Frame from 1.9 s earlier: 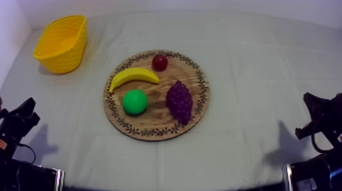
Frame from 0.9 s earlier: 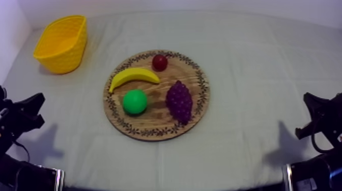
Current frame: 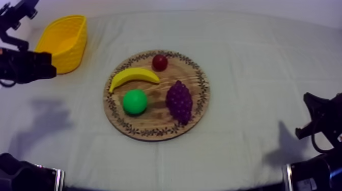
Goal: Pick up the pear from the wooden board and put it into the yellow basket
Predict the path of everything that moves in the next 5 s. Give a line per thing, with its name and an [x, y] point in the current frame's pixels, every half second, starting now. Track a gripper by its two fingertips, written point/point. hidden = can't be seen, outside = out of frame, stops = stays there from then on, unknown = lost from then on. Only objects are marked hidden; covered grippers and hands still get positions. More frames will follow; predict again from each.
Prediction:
green toy pear: [135, 102] [135, 102] [135, 102] [135, 102] [135, 102] [135, 102] [135, 102] [135, 102] [135, 102] [132, 98] [123, 78]
robot's left gripper: [53, 78]/[53, 78] [71, 78]/[71, 78] [107, 73]/[107, 73] [123, 73]/[123, 73] [116, 72]/[127, 73] [107, 75]/[143, 80] [108, 85]/[146, 92] [111, 98]/[145, 105] [119, 102]/[150, 110] [122, 105]/[144, 110] [118, 91]/[141, 96]

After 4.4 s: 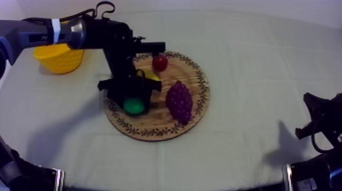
green toy pear: [134, 102] [125, 82] [117, 55] [108, 17] [83, 18] [58, 17] [43, 16] [47, 24] [57, 35] [64, 38] [71, 40]
robot's left gripper: [121, 105]/[144, 110] [120, 96]/[143, 102] [103, 65]/[127, 67] [98, 30]/[123, 29] [80, 33]/[103, 31] [48, 29]/[68, 24] [34, 24]/[52, 17] [39, 33]/[56, 27] [53, 48]/[69, 43] [50, 54]/[68, 47] [47, 53]/[72, 44]

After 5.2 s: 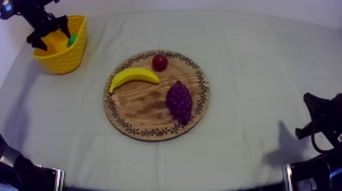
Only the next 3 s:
robot's left gripper: [46, 51]/[71, 42] [38, 38]/[65, 28] [26, 37]/[49, 26] [20, 53]/[37, 45] [22, 69]/[32, 66] [26, 81]/[26, 81] [33, 100]/[33, 100]

